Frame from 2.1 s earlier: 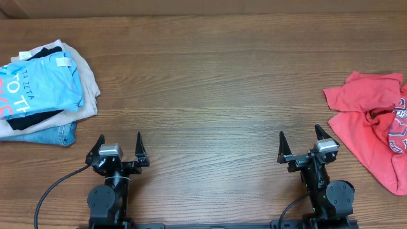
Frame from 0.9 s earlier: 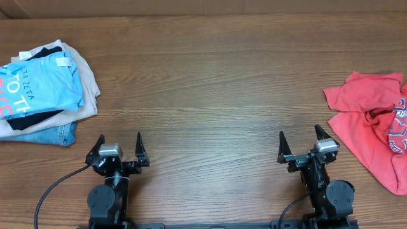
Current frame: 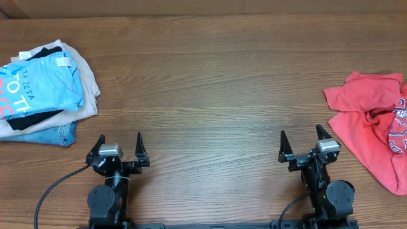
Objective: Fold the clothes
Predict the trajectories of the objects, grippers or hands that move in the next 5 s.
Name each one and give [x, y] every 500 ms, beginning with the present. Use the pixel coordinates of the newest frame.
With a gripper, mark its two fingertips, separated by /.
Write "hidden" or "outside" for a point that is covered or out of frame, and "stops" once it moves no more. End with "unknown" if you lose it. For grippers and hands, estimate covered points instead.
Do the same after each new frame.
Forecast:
red soccer T-shirt: [379, 123] [379, 123] [379, 123] [379, 123] [380, 123] [374, 123] [336, 115] [286, 103] [267, 100] [261, 101] [261, 101]
robot's left gripper: [105, 135]/[139, 133] [102, 133]/[137, 131] [104, 122]/[139, 120] [110, 114]/[145, 111] [111, 114]/[145, 111] [111, 114]/[145, 111] [110, 108]/[144, 106] [111, 107]/[145, 105] [122, 102]/[154, 101] [164, 108]/[190, 109] [181, 105]/[193, 104]
robot's right gripper: [282, 132]/[316, 126] [294, 126]/[328, 125] [300, 102]/[337, 105] [320, 102]/[353, 112] [331, 127]/[358, 143] [346, 134]/[346, 134] [281, 98]/[282, 98] [202, 52]/[217, 51] [283, 61]/[310, 74] [316, 73]/[345, 89] [315, 77]/[344, 92]

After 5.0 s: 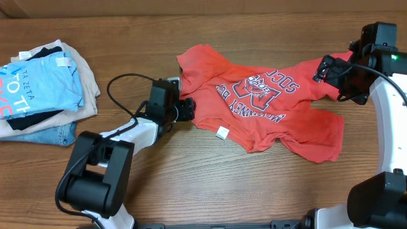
red soccer T-shirt: [261, 101] [253, 98] [223, 88] [218, 87] [218, 87] [216, 87] [212, 89] [202, 93] [193, 96] stops
robot's left gripper: [179, 105]/[194, 104] [174, 88]/[174, 88] [123, 76]/[152, 67] [176, 128]/[201, 122] [205, 142]/[228, 135] [206, 137]/[216, 132] [180, 134]/[180, 134] [136, 127]/[136, 127] stops
robot's right gripper: [315, 77]/[344, 92] [315, 79]/[344, 94] [315, 79]/[344, 94] [314, 79]/[344, 94] [314, 79]/[344, 95] [314, 80]/[344, 95] [314, 82]/[344, 97] [301, 98]/[328, 112] [298, 110]/[323, 127] [309, 112]/[328, 133] [310, 117]/[323, 135]

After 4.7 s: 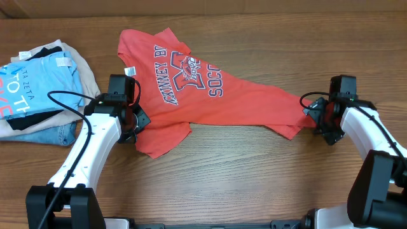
red soccer T-shirt: [193, 96] [193, 96] [193, 96] [204, 84] [219, 78] [213, 88] [212, 54] [210, 21] [207, 46] [218, 73] [221, 81]
robot's left gripper: [137, 128]/[137, 128] [137, 128]/[137, 128] [137, 128]/[137, 128] [125, 100]/[125, 100] [75, 61]/[75, 61] [33, 61]/[33, 61] [81, 13]/[81, 13] outside [109, 52]/[109, 52] [138, 105]/[138, 105] [144, 140]/[144, 140]
robot's right gripper: [310, 115]/[326, 135] [312, 118]/[323, 133] [318, 125]/[319, 125] [335, 93]/[336, 94] [377, 57]/[377, 57] outside [366, 18]/[366, 18] outside [359, 46]/[359, 46] [339, 93]/[339, 93] [339, 121]/[340, 121]

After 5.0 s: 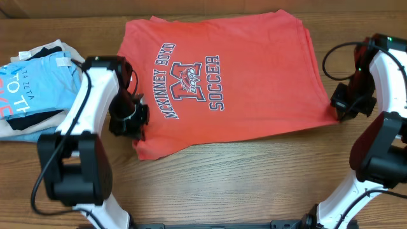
red soccer T-shirt: [221, 81] [214, 102] [213, 104] [213, 104] [224, 73] [222, 54] [221, 35] [219, 16] [222, 47] [224, 78] [223, 83]
robot's left gripper: [144, 140]/[144, 140] [115, 158]/[116, 158] [113, 160]/[113, 160] [119, 146]/[119, 146] [90, 83]/[90, 83] [45, 106]/[45, 106] [77, 37]/[77, 37] outside [111, 62]/[112, 62] [141, 123]/[141, 123] [134, 146]/[134, 146]
robot's right gripper: [339, 121]/[340, 121] [343, 141]/[343, 141] [341, 141]/[342, 141] [338, 135]/[338, 135] [394, 67]/[394, 67] outside [392, 28]/[392, 28] outside [380, 49]/[380, 49] [344, 115]/[344, 115] [345, 128]/[346, 128]

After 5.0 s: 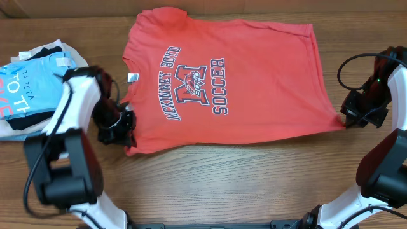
red soccer T-shirt: [223, 83] [216, 94] [212, 101] [209, 99] [207, 95] [206, 92] stops
robot's left gripper: [134, 146]/[134, 146] [117, 160]/[117, 160] [116, 167]/[116, 167] [108, 161]/[108, 161] [104, 141]/[104, 141] [102, 130]/[103, 130] [107, 121]/[107, 121] [118, 107]/[118, 107] stops
robot's right gripper: [345, 128]/[346, 128] [334, 153]/[334, 153] [338, 153]/[338, 154] [340, 148]/[340, 148] [327, 126]/[328, 126] [330, 114]/[330, 114] [328, 112]/[328, 112] [328, 107]/[328, 107] [328, 101]/[328, 101] [319, 96]/[321, 97] [319, 92]/[323, 94]

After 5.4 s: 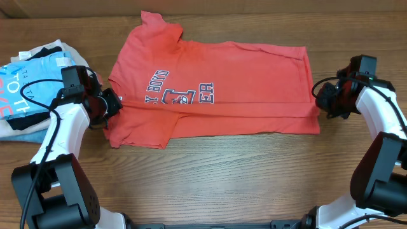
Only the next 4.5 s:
robot's left gripper: [117, 106]/[118, 106] [117, 107]/[118, 106] [117, 107]/[118, 107] [117, 108]/[118, 107] [117, 108]/[118, 108] [115, 90]/[118, 88] [115, 94]/[122, 89] [115, 96]/[123, 91] [118, 98]/[121, 96] [120, 90]/[120, 90]
robot's right gripper: [317, 103]/[321, 106] [314, 114]/[318, 116] [315, 111]/[315, 111] [314, 86]/[316, 87] [309, 101]/[311, 103] [307, 108]/[309, 109] [307, 108]/[309, 110] [306, 111]/[309, 113] stops

